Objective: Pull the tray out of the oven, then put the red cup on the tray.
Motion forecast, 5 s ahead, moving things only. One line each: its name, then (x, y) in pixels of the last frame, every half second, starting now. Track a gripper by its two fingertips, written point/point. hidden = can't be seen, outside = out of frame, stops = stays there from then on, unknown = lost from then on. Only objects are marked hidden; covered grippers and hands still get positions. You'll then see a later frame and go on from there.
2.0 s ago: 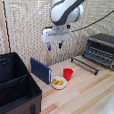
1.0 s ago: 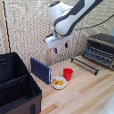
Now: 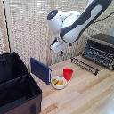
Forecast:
gripper: (70, 46)/(63, 52) (74, 44)/(68, 52) (80, 44)/(75, 52) (86, 44)/(81, 52) (92, 46)/(87, 53) (96, 46)/(90, 54) (99, 48)/(94, 55) (102, 50)/(97, 57) (101, 52)/(97, 56) (100, 53)/(99, 54) (98, 53)/(98, 53)

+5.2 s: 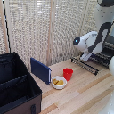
dark metal oven tray: (104, 51) (101, 52) (99, 53) stops
gripper: (96, 54)/(96, 54) (92, 56)/(92, 56) (91, 56)/(91, 56) (89, 50)/(87, 55) (89, 44)/(83, 51) (90, 41)/(83, 48) (89, 41)/(80, 48) (86, 45)/(77, 50) (84, 52)/(74, 55) (81, 61)/(72, 64) (79, 70)/(69, 72)

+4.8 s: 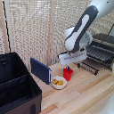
red cup: (68, 74) (68, 74) (68, 74) (67, 71) (65, 61) (63, 51) (66, 43) (72, 34) (77, 29) (80, 32) (84, 34)
gripper: (79, 66)/(70, 69) (77, 73)/(68, 76) (75, 74)/(71, 75) (72, 70)/(72, 70) (70, 59)/(69, 59) (68, 51)/(68, 51) (71, 42)/(71, 42) (77, 34)/(77, 34) (82, 29)/(82, 29) (85, 33)/(84, 33) (90, 34)/(89, 34)

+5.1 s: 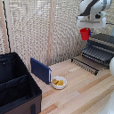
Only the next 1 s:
red cup: (85, 34) (89, 37) (91, 41)
gripper: (91, 35)/(90, 35) (94, 38)/(94, 37) (97, 42)/(97, 42)

